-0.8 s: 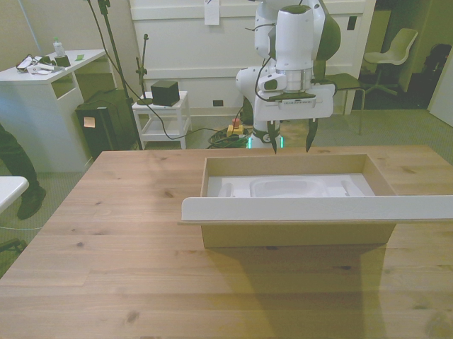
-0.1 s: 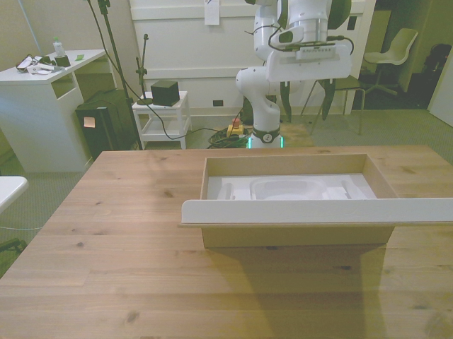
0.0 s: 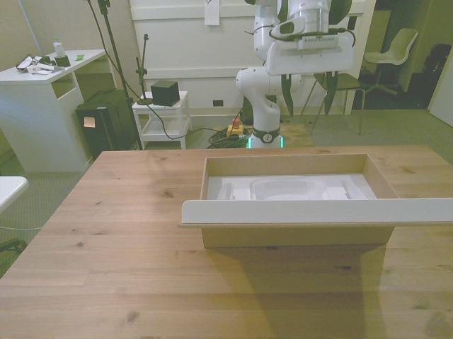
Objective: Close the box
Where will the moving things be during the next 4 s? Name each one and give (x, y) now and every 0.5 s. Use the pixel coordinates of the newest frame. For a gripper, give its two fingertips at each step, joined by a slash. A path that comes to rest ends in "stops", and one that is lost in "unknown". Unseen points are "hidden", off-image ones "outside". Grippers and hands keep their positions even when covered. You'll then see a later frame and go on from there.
brown cardboard box with hinged lid: (304, 205) (304, 205) (304, 205) (304, 205) (304, 205) (304, 205) (305, 196) (306, 186) (306, 177)
robot gripper: (292, 117)/(326, 114) (295, 95)/(336, 95) (306, 82)/(355, 83) (336, 93)/(393, 95) (359, 137)/(425, 140) (361, 207)/(437, 207) (339, 197)/(408, 196) (318, 187)/(379, 184) (296, 177)/(350, 173)

